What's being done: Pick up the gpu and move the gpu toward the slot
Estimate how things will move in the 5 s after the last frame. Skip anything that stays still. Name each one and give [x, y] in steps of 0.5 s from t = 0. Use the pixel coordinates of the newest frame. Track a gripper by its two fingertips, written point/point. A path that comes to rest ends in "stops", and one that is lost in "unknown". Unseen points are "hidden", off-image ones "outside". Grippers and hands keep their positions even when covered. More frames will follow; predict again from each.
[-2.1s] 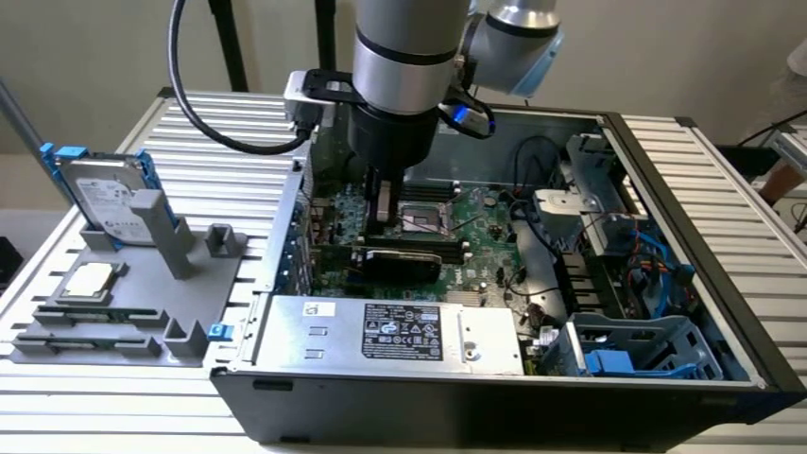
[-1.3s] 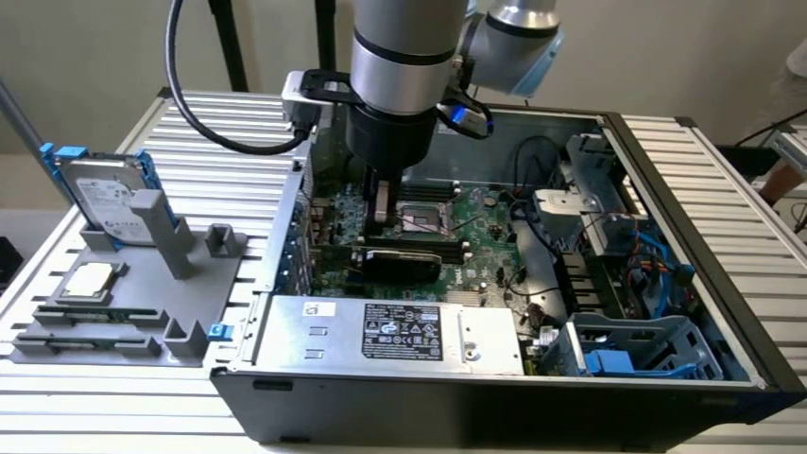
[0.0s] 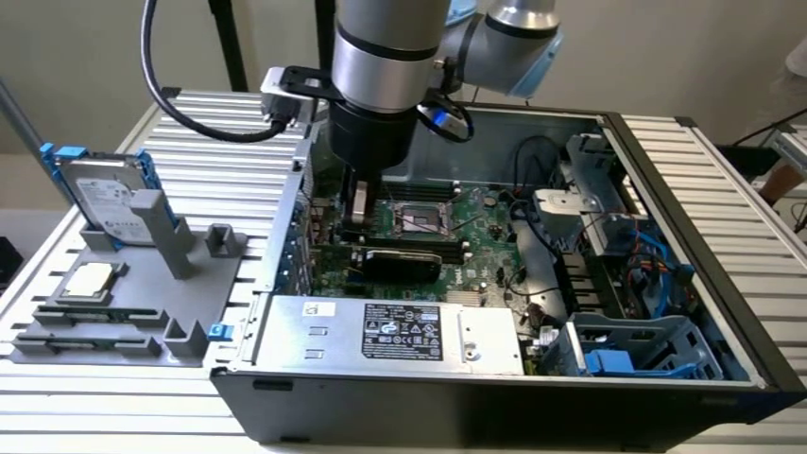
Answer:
gripper: [350, 237]/[350, 237] [339, 240]/[339, 240] [326, 239]/[326, 239] [325, 239]/[325, 239] [325, 238]/[325, 238] [324, 235]/[324, 235] [321, 233]/[321, 234] stops

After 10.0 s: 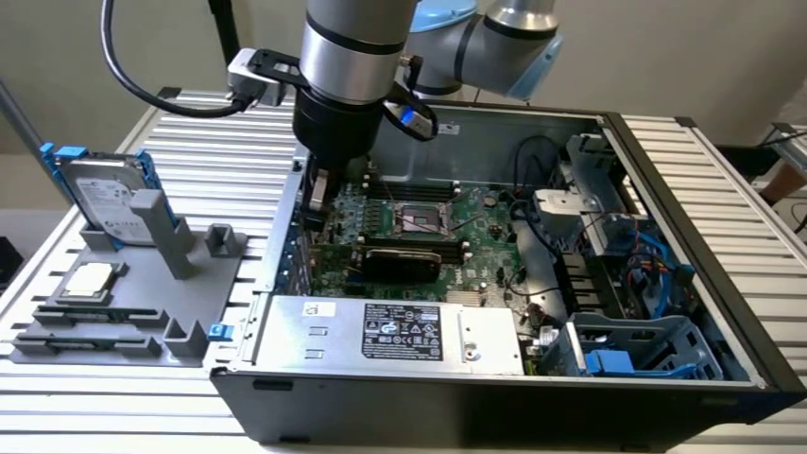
gripper: [314, 226]/[314, 226] [314, 227]/[314, 228] [313, 227]/[313, 228] [313, 228]/[313, 228] [315, 225]/[315, 225] [320, 219]/[320, 220] [335, 214]/[335, 215] [351, 214]/[351, 214] [363, 214]/[363, 214] [374, 214]/[374, 214] [383, 214]/[383, 214]

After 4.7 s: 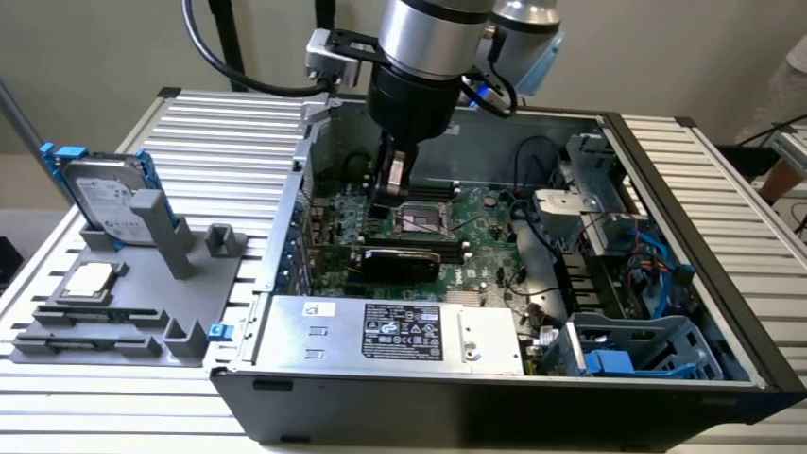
gripper: [378, 214]/[378, 214] [385, 213]/[385, 214] [388, 208]/[388, 208] [391, 204]/[391, 204] [391, 204]/[391, 204] [391, 203]/[391, 204] [392, 188]/[392, 189] [390, 171]/[390, 172] [371, 154]/[371, 155] [347, 147]/[347, 147] [325, 146]/[324, 146]

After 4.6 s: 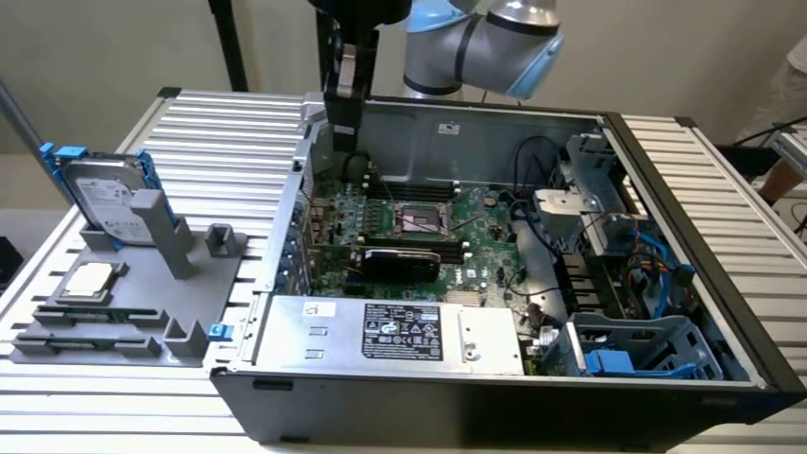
gripper: [342, 147]/[342, 147] [321, 146]/[321, 146] [300, 145]/[299, 146] [276, 144]/[276, 145] [253, 143]/[253, 144] [231, 143]/[231, 143] [207, 142]/[207, 142] [183, 141]/[182, 141] [159, 140]/[159, 140] [136, 139]/[135, 139] [111, 138]/[111, 138]

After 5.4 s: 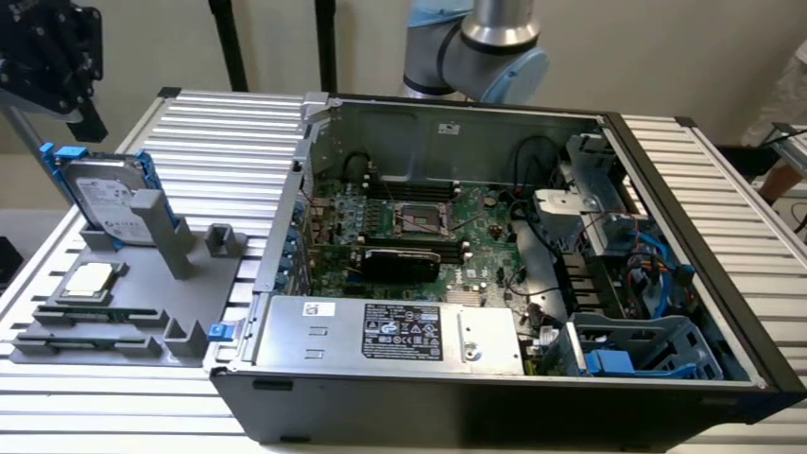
gripper: [92, 137]/[91, 138] [67, 137]/[67, 137] [51, 136]/[51, 136] [50, 136]/[49, 136] [49, 136]/[49, 136] [49, 136]/[49, 137] [46, 140]/[46, 140] [39, 148]/[39, 148] [34, 158]/[33, 158] [29, 169]/[28, 170] [22, 182]/[22, 182]

